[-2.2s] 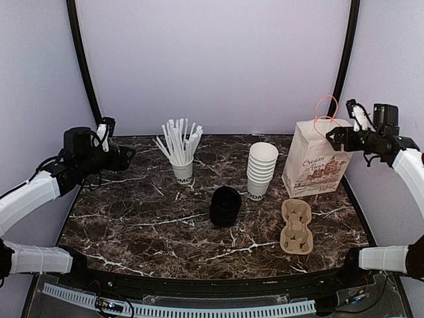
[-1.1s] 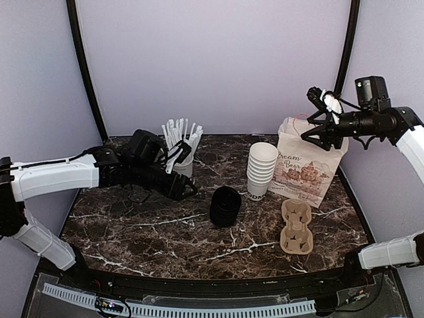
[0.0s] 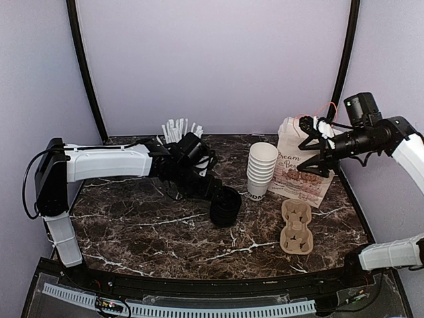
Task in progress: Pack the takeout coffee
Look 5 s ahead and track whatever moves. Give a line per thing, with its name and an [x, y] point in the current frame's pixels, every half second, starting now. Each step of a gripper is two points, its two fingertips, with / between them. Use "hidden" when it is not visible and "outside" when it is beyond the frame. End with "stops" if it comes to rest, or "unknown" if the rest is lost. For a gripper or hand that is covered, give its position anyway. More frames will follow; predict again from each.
stack of black lids: [225, 207] [225, 207] [225, 207] [214, 206] [190, 202] [168, 195] [160, 193] stops
single black lid: [226, 198] [226, 198] [226, 198] [214, 197] [190, 193] [168, 186] [160, 183] stops
robot's left gripper: [204, 197]/[223, 199] [176, 164]/[196, 167] [153, 168]/[173, 170] [147, 168]/[167, 170] [130, 161]/[151, 162] [115, 162]/[136, 162] [120, 161]/[143, 162] [140, 167]/[161, 169] [146, 167]/[167, 169] [147, 168]/[168, 170] [150, 170]/[170, 173]
robot's right gripper: [298, 169]/[300, 148] [260, 216]/[261, 199] [244, 223]/[245, 206] [230, 226]/[231, 211] [193, 218]/[195, 204] [172, 211]/[176, 198] [191, 197]/[192, 180] [244, 159]/[248, 150] [258, 159]/[263, 150] [260, 163]/[263, 156] [258, 162]/[260, 158]

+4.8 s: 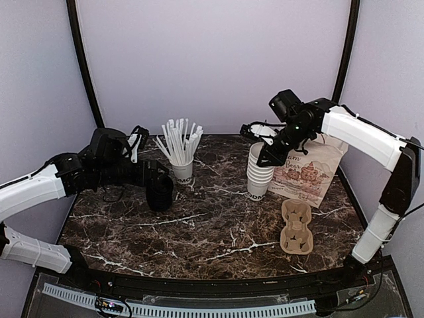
stack of white paper cups: [261, 172] [261, 172] [261, 172] [254, 174] [251, 175] [251, 176] [251, 176] hidden [251, 176] stops
single white paper cup: [262, 160] [262, 160] [262, 160] [256, 157] [256, 135] [238, 151] [221, 200] [219, 218] [216, 225] [216, 227] [215, 229]
robot's left gripper: [148, 169]/[168, 172] [154, 174]/[174, 176] [159, 175]/[177, 178] [177, 178]/[195, 179] [202, 173]/[219, 171] [186, 149]/[207, 151] [151, 127]/[175, 128] [148, 147]/[173, 150] [156, 156]/[179, 161] [183, 188]/[199, 196] [194, 209]/[205, 218]
robot's right gripper: [259, 164]/[261, 160] [257, 160]/[259, 157] [258, 160]/[259, 158] [253, 157]/[254, 157] [252, 139]/[252, 138] [253, 129]/[253, 128] [224, 218]/[224, 217] [220, 224]/[220, 224] [219, 221]/[218, 214] [256, 175]/[257, 166] [304, 156]/[307, 150]

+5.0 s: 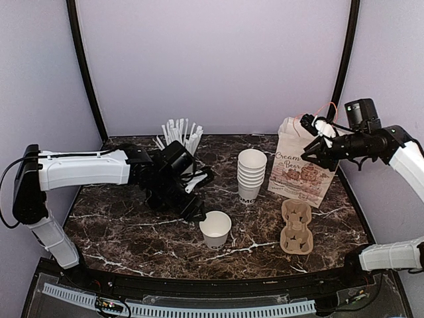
single black lid: hidden [160, 183] [160, 183] [160, 183] [160, 183] [160, 183] [161, 183] [160, 180] [165, 168] [184, 140] [195, 123]
robot's left gripper: [193, 210]/[205, 219] [198, 210]/[207, 217] [200, 202]/[210, 211] [151, 166]/[164, 170] [147, 171]/[156, 173] [148, 175]/[155, 177] [149, 178]/[153, 179] [147, 175]/[150, 176] [152, 165]/[155, 166] [181, 136]/[183, 136] [192, 127]/[192, 126]
robot's right gripper: [302, 157]/[305, 151] [313, 150]/[318, 145] [298, 164]/[301, 158] [294, 184]/[297, 178] [293, 184]/[296, 177] [293, 184]/[295, 177] [293, 184]/[295, 177] [293, 184]/[295, 177] [292, 179]/[294, 172] [267, 143]/[266, 133] [223, 133]/[225, 121]

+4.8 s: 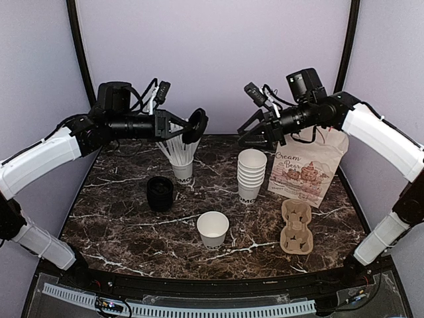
single black lid: [195, 126] [196, 120] [195, 119] [196, 120] [194, 119] [197, 119] [211, 165] [222, 205] [219, 213] [218, 217] [217, 218]
robot's left gripper: [189, 128]/[191, 127] [194, 126]/[194, 124] [196, 123]/[195, 122] [198, 127]/[198, 125] [198, 126]/[198, 124] [199, 134]/[198, 126] [162, 141]/[168, 134] [157, 160]/[165, 155] [156, 177]/[164, 171] [158, 200]/[166, 194] [173, 220]/[180, 215]
robot's right gripper: [240, 143]/[240, 132] [200, 138]/[206, 118] [194, 137]/[205, 113] [194, 131]/[206, 106] [192, 131]/[203, 110] [195, 129]/[205, 110] [220, 178]/[222, 154] [228, 216]/[224, 195] [225, 223]/[219, 202] [224, 227]/[217, 205] [224, 228]/[217, 205]

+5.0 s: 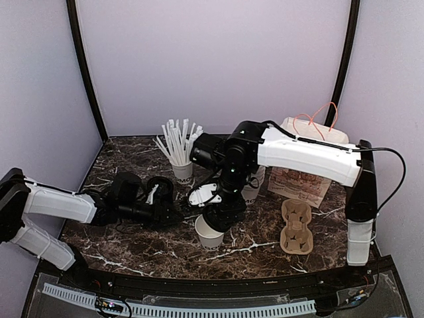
single white paper cup: [211, 230] [213, 230] [216, 230] [218, 231] [218, 233] [218, 233] [218, 233] [219, 233] stops
single black lid: [217, 219] [217, 221] [217, 223] [217, 225] [219, 226] [220, 227] [219, 227] [219, 227] [220, 228] stops
robot's left gripper: [177, 223]/[184, 219] [194, 229]/[199, 226] [198, 228]/[203, 225] [197, 228]/[203, 225] [198, 229]/[204, 225] [198, 229]/[203, 226] [198, 230]/[203, 226] [198, 232]/[204, 228] [198, 232]/[204, 228] [199, 230]/[205, 227] [195, 216]/[200, 211]
robot's right gripper: [224, 229]/[216, 205] [222, 230]/[215, 207] [220, 232]/[212, 209] [221, 233]/[214, 210] [224, 235]/[216, 212] [227, 235]/[218, 212] [225, 236]/[217, 213] [223, 235]/[215, 212] [226, 237]/[217, 215] stops

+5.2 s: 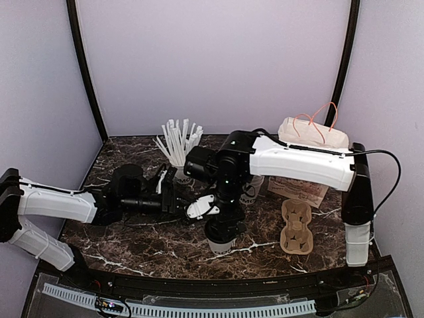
robot's left gripper: [193, 210]/[198, 206] [190, 222]/[196, 218] [194, 230]/[200, 225] [199, 232]/[206, 227] [201, 233]/[208, 228] [202, 233]/[208, 230] [203, 235]/[208, 232] [200, 221]/[206, 220] [195, 216]/[204, 215] [200, 234]/[218, 239] [197, 227]/[215, 233]
robot's right gripper: [226, 240]/[216, 212] [234, 198]/[234, 170] [248, 219]/[252, 207] [240, 217]/[244, 213] [238, 223]/[241, 220] [236, 227]/[239, 226] [236, 228]/[239, 226] [239, 228]/[241, 224] [237, 223]/[239, 217] [232, 230]/[232, 224] [238, 236]/[237, 230]

